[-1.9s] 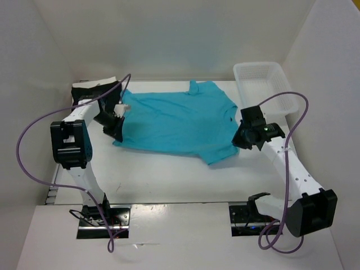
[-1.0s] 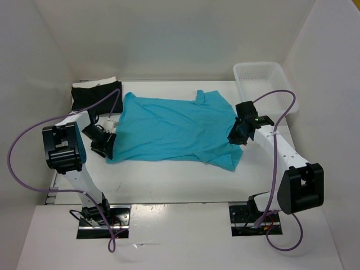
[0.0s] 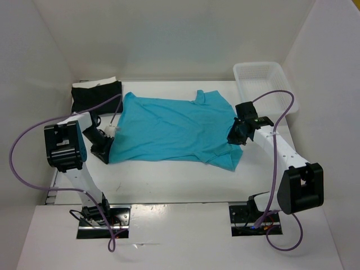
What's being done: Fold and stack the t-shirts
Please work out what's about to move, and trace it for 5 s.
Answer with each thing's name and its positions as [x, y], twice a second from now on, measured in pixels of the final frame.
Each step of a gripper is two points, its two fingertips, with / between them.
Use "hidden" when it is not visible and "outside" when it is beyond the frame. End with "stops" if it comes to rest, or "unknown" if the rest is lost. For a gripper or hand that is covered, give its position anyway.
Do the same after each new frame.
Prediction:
turquoise t-shirt: [178, 130] [179, 125] [180, 122] [180, 122] [180, 122] [180, 123] [178, 131] [170, 146] [168, 149] stops
robot's left gripper: [108, 163]/[108, 163] [109, 133]/[109, 133] [112, 119]/[112, 119] [114, 119]/[117, 119] [109, 132]/[118, 133] [119, 136]/[121, 136] [113, 149]/[113, 149] [103, 168]/[104, 168] [84, 171]/[92, 173] [92, 120]/[102, 121] [107, 115]/[119, 116]
robot's right gripper: [229, 142]/[229, 142] [235, 133]/[235, 133] [233, 122]/[233, 122] [228, 109]/[237, 112] [231, 131]/[245, 138] [233, 155]/[238, 158] [238, 153]/[238, 153] [232, 172]/[235, 173] [220, 156]/[234, 160] [190, 102]/[205, 103] [199, 104]/[214, 106]

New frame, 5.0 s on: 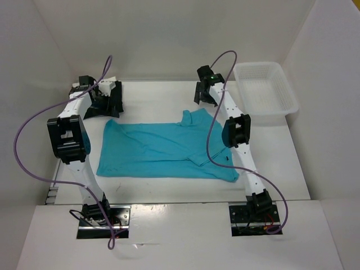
turquoise t-shirt: [168, 149] [168, 149] [167, 150] [168, 155] [168, 155] [168, 149] [168, 156] [168, 157] [168, 157] [168, 157] [165, 156]
robot's left gripper: [107, 115]/[119, 116] [110, 121]/[122, 123] [114, 124]/[114, 124] [108, 123]/[108, 123] [108, 142]/[108, 142] [111, 117]/[111, 117] [109, 136]/[109, 136] [109, 145]/[109, 145] [108, 147]/[110, 150] [95, 125]/[105, 133] [108, 133]/[112, 136]
robot's right gripper: [199, 104]/[214, 106] [193, 110]/[205, 111] [202, 113]/[202, 113] [220, 129]/[220, 129] [220, 149]/[220, 149] [219, 120]/[219, 120] [218, 144]/[218, 144] [219, 150]/[219, 150] [217, 157]/[224, 159] [219, 157]/[228, 163] [220, 173]/[230, 183]

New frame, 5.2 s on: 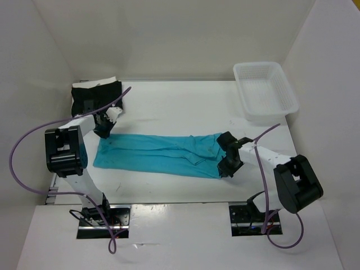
turquoise t-shirt: [162, 155] [156, 140] [152, 131] [152, 131] [152, 131] [152, 131] [161, 133] [168, 136] stops
robot's left gripper: [108, 136]/[108, 136] [95, 147]/[101, 151] [97, 154]/[110, 159] [95, 149]/[110, 154] [91, 141]/[107, 147] [91, 141]/[107, 148] [118, 127]/[125, 146] [151, 171]/[139, 186] [157, 180]/[147, 187] [151, 181]/[147, 184] [151, 179]/[151, 179]
robot's right gripper: [222, 176]/[222, 176] [213, 129]/[213, 130] [208, 84]/[225, 88] [159, 149]/[167, 148] [132, 182]/[146, 183] [138, 179]/[138, 179] [170, 191]/[182, 195] [181, 186]/[194, 191] [181, 187]/[195, 190] [175, 187]/[188, 190] [176, 187]/[176, 187]

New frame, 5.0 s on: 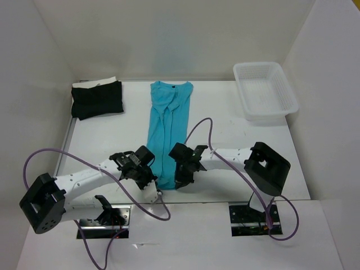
turquoise t-shirt: [168, 136] [168, 121] [169, 117] [169, 116] [169, 115] [169, 114] [169, 114] [169, 114] [169, 114] [170, 123] [172, 140]
robot's left gripper: [151, 179]/[151, 179] [149, 146]/[149, 146] [157, 122]/[157, 122] [156, 120]/[156, 120] [157, 115]/[157, 120] [147, 96]/[150, 103] [146, 126]/[146, 138] [150, 140]/[147, 152] [152, 143]/[151, 147] [152, 150]/[152, 150] [151, 170]/[151, 170]
robot's right gripper: [176, 187]/[176, 187] [183, 146]/[183, 146] [185, 129]/[185, 129] [184, 125]/[184, 125] [185, 122]/[190, 124] [179, 124]/[179, 124] [176, 123]/[186, 124] [184, 144]/[195, 147] [184, 146]/[186, 146] [188, 151]/[188, 151] [190, 174]/[190, 174]

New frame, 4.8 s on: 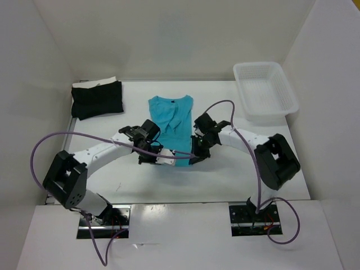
turquoise t-shirt: [170, 130] [172, 145] [172, 144] [172, 141] [172, 137] [172, 133] [172, 133] [172, 133] [172, 133] [172, 133] [169, 129]
robot's left gripper: [153, 163]/[153, 163] [153, 167]/[153, 167] [153, 135]/[153, 135] [159, 123]/[159, 123] [162, 118]/[162, 118] [156, 113]/[157, 114] [160, 111]/[164, 114] [143, 112]/[148, 115] [144, 118]/[156, 125] [151, 130]/[161, 134] [162, 131]/[162, 131]
robot's right gripper: [190, 164]/[190, 164] [189, 170]/[189, 170] [192, 144]/[192, 144] [193, 133]/[193, 133] [193, 124]/[195, 125] [201, 114]/[201, 115] [186, 125]/[186, 125] [189, 117]/[189, 117] [189, 116]/[194, 117] [192, 123]/[199, 125] [199, 115]/[205, 117]

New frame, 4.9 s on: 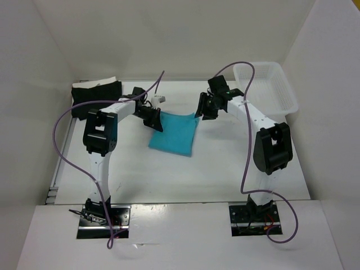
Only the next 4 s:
turquoise t-shirt: [173, 133] [153, 111] [137, 98] [114, 95] [102, 94] stops
robot's left gripper: [163, 131]/[163, 131] [148, 107]/[148, 107] [129, 86]/[129, 86] [96, 81]/[96, 81] [86, 93]/[89, 94] [58, 83]/[68, 86] [79, 69]/[95, 77] [108, 148]/[121, 157] [105, 138]/[120, 149]
robot's right gripper: [196, 117]/[202, 119] [203, 115]/[209, 117] [206, 119]/[212, 121] [207, 120]/[214, 122] [206, 118]/[214, 120] [205, 119]/[215, 122] [218, 115]/[237, 119] [222, 124]/[241, 128] [220, 127]/[239, 130]

